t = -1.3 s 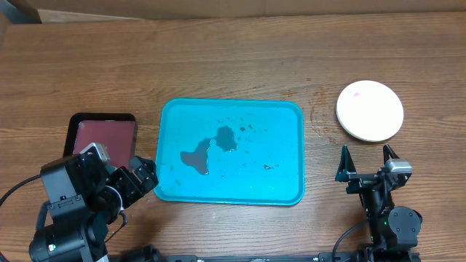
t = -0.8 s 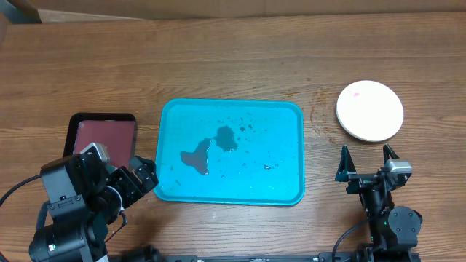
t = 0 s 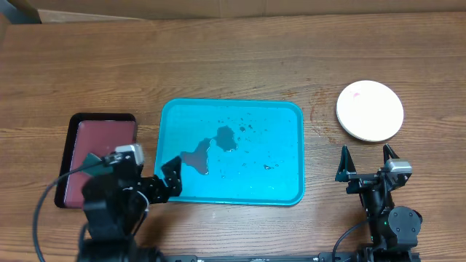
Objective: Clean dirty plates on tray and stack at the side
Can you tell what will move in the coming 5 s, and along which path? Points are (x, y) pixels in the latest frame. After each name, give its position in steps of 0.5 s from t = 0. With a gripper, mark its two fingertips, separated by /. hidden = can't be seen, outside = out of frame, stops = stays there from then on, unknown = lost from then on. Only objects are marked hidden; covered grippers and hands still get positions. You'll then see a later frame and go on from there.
robot's left gripper: (144, 160)/(179, 157) (144, 147)/(180, 150) (125, 152)/(162, 147) (126, 154)/(166, 153) stops

